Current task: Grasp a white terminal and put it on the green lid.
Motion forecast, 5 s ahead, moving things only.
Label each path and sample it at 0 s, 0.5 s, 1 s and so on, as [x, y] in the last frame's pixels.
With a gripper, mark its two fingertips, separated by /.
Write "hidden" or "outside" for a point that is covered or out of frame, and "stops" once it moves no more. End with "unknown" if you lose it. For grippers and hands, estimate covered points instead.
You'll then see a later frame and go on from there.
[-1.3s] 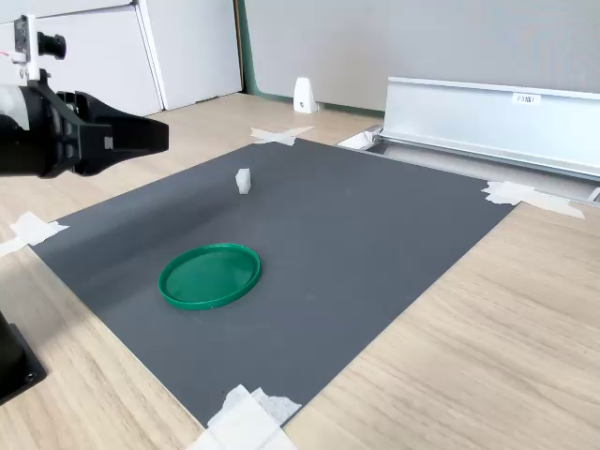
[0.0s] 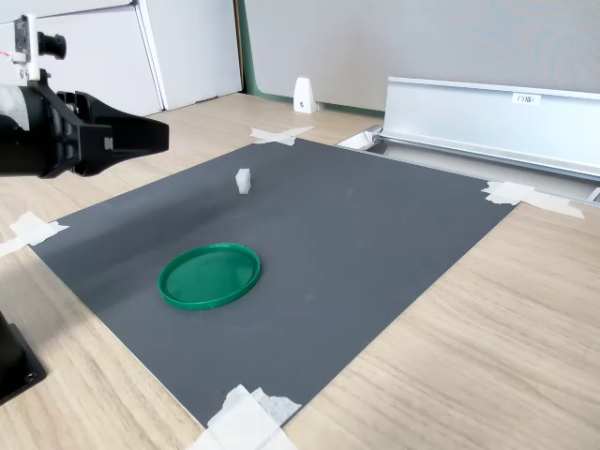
white terminal block: [243, 181] [243, 181] [243, 181] [243, 181] [243, 181] [243, 181] [243, 181] [243, 181] [242, 181] [240, 179] [217, 153]
gripper: [156, 138]/[156, 138] [156, 138]/[156, 138] [150, 99]/[150, 99] [152, 105]/[152, 105] [212, 113]/[218, 113] [180, 140]/[241, 139] [207, 169]/[264, 164] [215, 172]/[268, 172] [222, 178]/[257, 179] [233, 185]/[243, 185] [214, 147]/[223, 147]

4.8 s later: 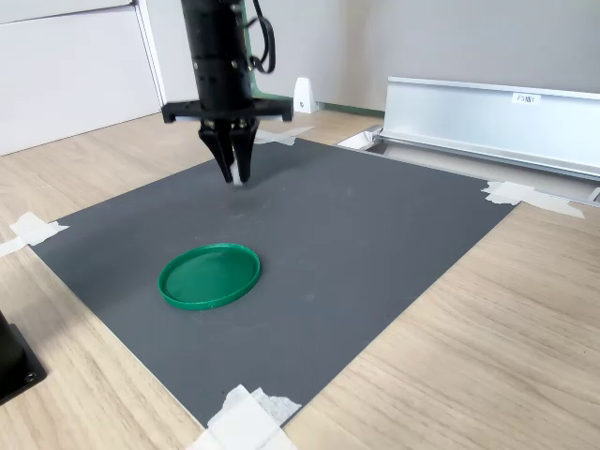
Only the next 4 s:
white terminal block: [237, 172] [190, 176] [179, 232] [202, 244] [207, 252] [211, 259] stops
gripper: [230, 172]/[238, 172] [183, 171]/[193, 172] [188, 231]/[198, 233] [205, 253]/[215, 255] [190, 252]/[230, 259] [180, 242]/[232, 256] [200, 105]/[202, 105] [163, 136]/[163, 136] [160, 144]/[160, 144]

